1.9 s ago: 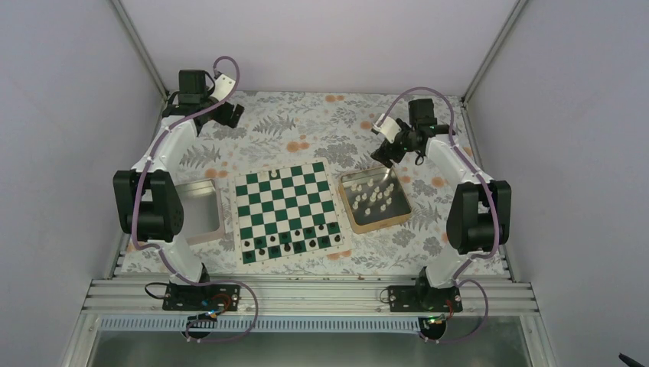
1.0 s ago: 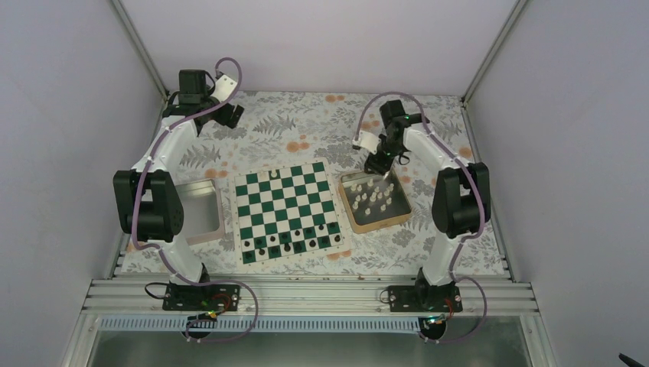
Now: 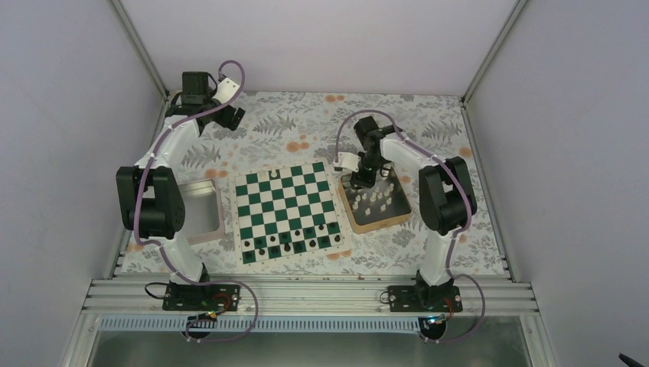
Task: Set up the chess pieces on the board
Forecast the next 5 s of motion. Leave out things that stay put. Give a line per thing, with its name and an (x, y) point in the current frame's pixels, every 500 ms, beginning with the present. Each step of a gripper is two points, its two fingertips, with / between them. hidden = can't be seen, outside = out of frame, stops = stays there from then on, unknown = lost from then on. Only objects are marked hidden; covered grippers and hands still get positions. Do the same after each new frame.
white chess piece: (359, 188) (359, 187) (359, 186) hidden hidden hidden hidden hidden (308, 167) stops
robot's left gripper: (220, 96)/(244, 113) (220, 97)/(244, 114) (220, 99)/(244, 117) (221, 99)/(244, 117) (202, 99)/(226, 117) (177, 110)/(203, 126) (179, 115)/(204, 130) (196, 104)/(220, 121) (202, 106)/(226, 122) stops
robot's right gripper: (353, 189)/(355, 179) (354, 187)/(355, 180) (354, 183)/(354, 182) (350, 167)/(351, 166) (312, 148)/(312, 146) (271, 161)/(270, 159) (279, 155)/(278, 154) (304, 161)/(304, 159) (310, 165)/(310, 164) stops

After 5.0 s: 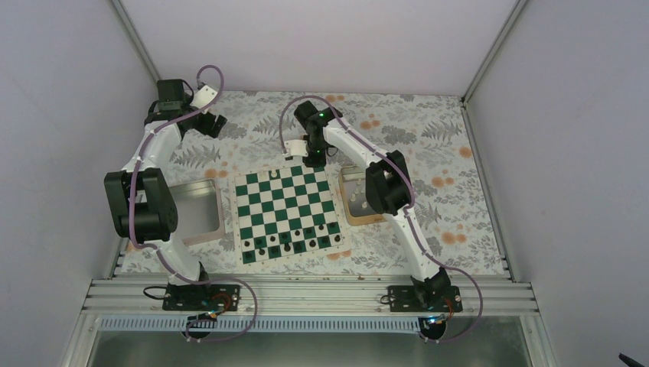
robot's left gripper: (202, 105)/(226, 121) (202, 105)/(226, 121) (204, 105)/(227, 121) (218, 105)/(240, 122) (229, 102)/(251, 120) (228, 102)/(250, 119) (228, 103)/(250, 120) (228, 103)/(251, 120) (229, 103)/(251, 120) (229, 110)/(251, 127) (229, 111)/(251, 128)
robot's right gripper: (309, 166)/(309, 165) (308, 168)/(308, 165) (310, 167)/(310, 162) (366, 150)/(367, 144) (372, 177)/(373, 173) (371, 175)/(372, 171) (371, 176)/(372, 175) (372, 163)/(372, 162) (336, 140)/(336, 138) (305, 155)/(304, 153) (296, 159)/(296, 158)

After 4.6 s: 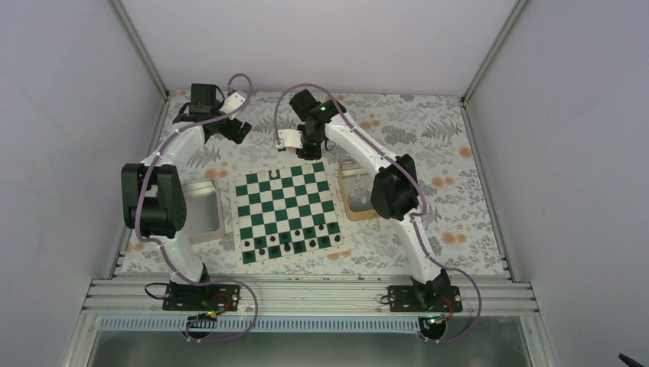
robot's left gripper: (229, 111)/(251, 128) (229, 111)/(251, 128) (229, 112)/(250, 129) (229, 114)/(250, 131) (230, 116)/(251, 132) (230, 116)/(251, 133) (231, 115)/(252, 132) (241, 100)/(262, 119) (244, 106)/(264, 124) stops
robot's right gripper: (300, 156)/(300, 154) (295, 161)/(295, 160) (295, 167)/(295, 165) (295, 168)/(295, 167) (296, 169)/(296, 167) (296, 171)/(296, 166) (306, 159)/(306, 152) (370, 154)/(372, 149) (371, 177)/(373, 171) (372, 189)/(374, 183) (371, 187)/(373, 181)

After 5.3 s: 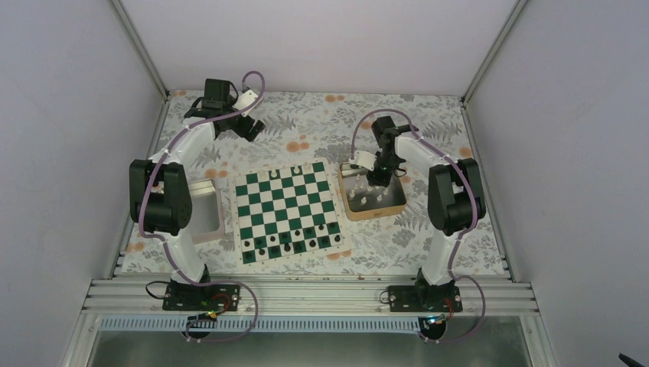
white chess piece: (370, 186) hidden hidden hidden (286, 168) stops
robot's left gripper: (244, 109)/(264, 127) (244, 109)/(264, 127) (234, 108)/(255, 127) (220, 116)/(243, 133) (218, 119)/(240, 135) (219, 120)/(241, 136) (219, 121)/(241, 137) (219, 121)/(242, 137) (219, 117)/(242, 133) (231, 109)/(253, 127) (239, 113)/(260, 131)
robot's right gripper: (371, 185)/(371, 183) (364, 163)/(365, 161) (315, 147)/(316, 144) (290, 159)/(290, 157) (284, 166)/(284, 164) (286, 171)/(285, 169) (286, 171)/(285, 168) (286, 169)/(285, 162) (345, 135)/(347, 127) (377, 173)/(379, 166) (377, 179)/(379, 172)

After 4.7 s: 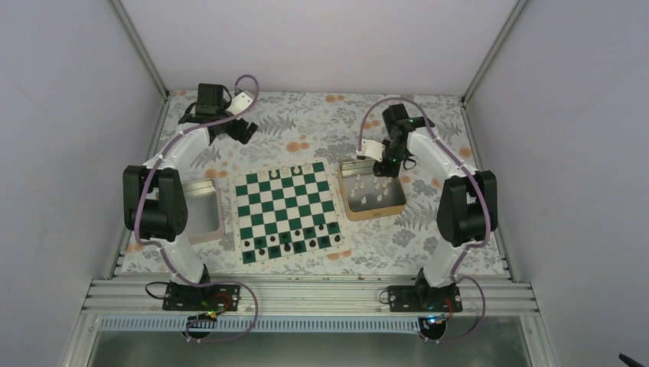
white chess piece: (389, 178) (389, 178) (389, 178) (389, 178) (389, 178) (389, 178) (389, 178) hidden hidden (319, 165) (318, 165)
robot's right gripper: (377, 175)/(379, 168) (384, 177)/(386, 170) (390, 176)/(391, 167) (392, 176)/(392, 168) (391, 180)/(390, 173) (390, 181)/(389, 176) (389, 172)/(389, 170) (356, 141)/(356, 139) (323, 158)/(323, 156) (319, 164)/(318, 161) (318, 165)/(318, 162)

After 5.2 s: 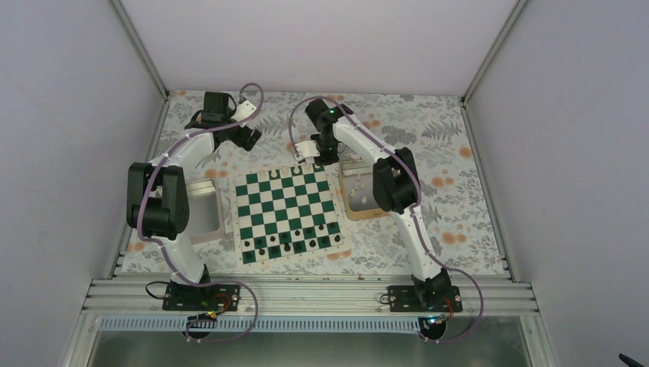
robot's left gripper: (240, 118)/(260, 136) (240, 119)/(261, 136) (277, 82)/(294, 108) (357, 141)/(358, 168) (359, 162)/(360, 187) (355, 181)/(355, 202) (353, 185)/(353, 200) stops
robot's right gripper: (318, 165)/(317, 162) (318, 167)/(316, 160) (358, 150)/(361, 123) (409, 160)/(430, 144) (415, 156)/(439, 141) (421, 151)/(447, 137) (421, 152)/(446, 138) (420, 153)/(445, 139) stops

